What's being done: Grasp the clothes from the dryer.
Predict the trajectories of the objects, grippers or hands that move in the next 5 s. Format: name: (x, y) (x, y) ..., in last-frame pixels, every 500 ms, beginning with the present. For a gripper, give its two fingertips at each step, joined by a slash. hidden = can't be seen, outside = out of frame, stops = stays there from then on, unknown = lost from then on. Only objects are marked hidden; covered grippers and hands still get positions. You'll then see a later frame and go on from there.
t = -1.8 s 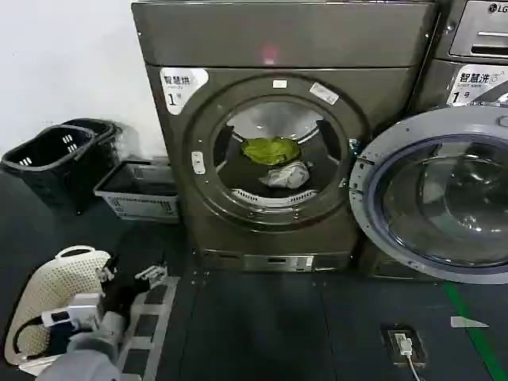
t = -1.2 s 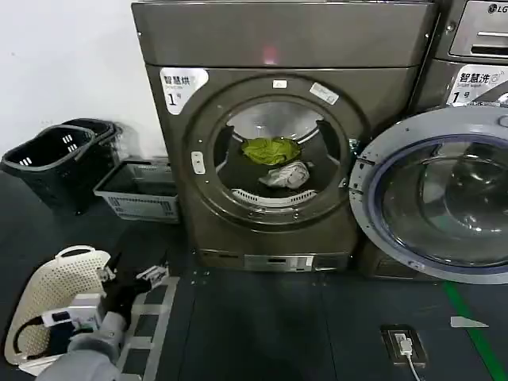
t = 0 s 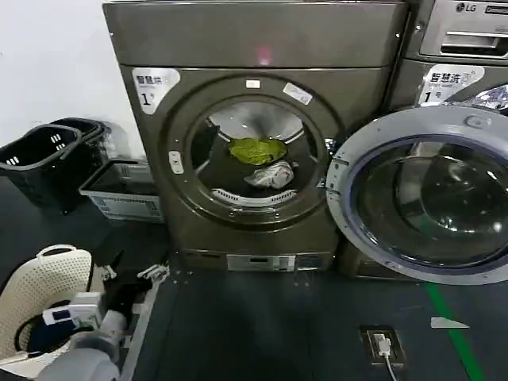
gray and white garment: (271, 175) (262, 175) (254, 175) (250, 176) (247, 177) (244, 178) (245, 183) (246, 188) (247, 193) (244, 198) (244, 204)
robot's left gripper: (129, 250)/(163, 249) (131, 251)/(165, 250) (132, 252)/(166, 251) (133, 252)/(167, 251) (139, 252)/(172, 252) (142, 251)/(175, 252) (145, 249)/(178, 250) (149, 248)/(182, 250) (148, 251)/(180, 252) (151, 252)/(183, 254) (154, 255)/(185, 256)

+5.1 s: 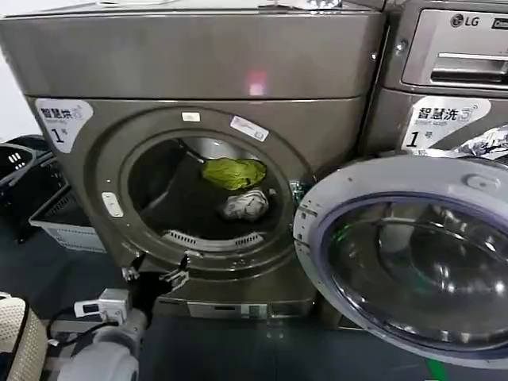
gray and white garment: (245, 206) (245, 214) (244, 220) (243, 228) (242, 237) (243, 243) stops
robot's left gripper: (154, 255)/(186, 256) (155, 255)/(186, 256) (155, 255)/(187, 257) (155, 254)/(187, 255) (155, 254)/(186, 256) (166, 246)/(196, 247) (185, 219)/(211, 221) (203, 194)/(225, 204) (226, 198)/(235, 220) (233, 214)/(234, 237) (235, 225)/(232, 247)

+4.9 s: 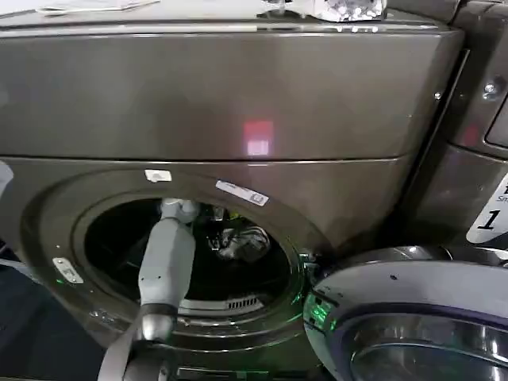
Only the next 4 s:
gray and white garment: (244, 244) (244, 244) (248, 244) (253, 244) (258, 243) (259, 240) (257, 236) hidden hidden
robot's left gripper: (235, 223)/(232, 246) (236, 229)/(232, 251) (244, 232)/(241, 254) (247, 248)/(247, 248) (252, 251)/(252, 251) (253, 252)/(253, 252) (252, 241)/(252, 241) (254, 199)/(254, 199) (228, 178)/(228, 178)

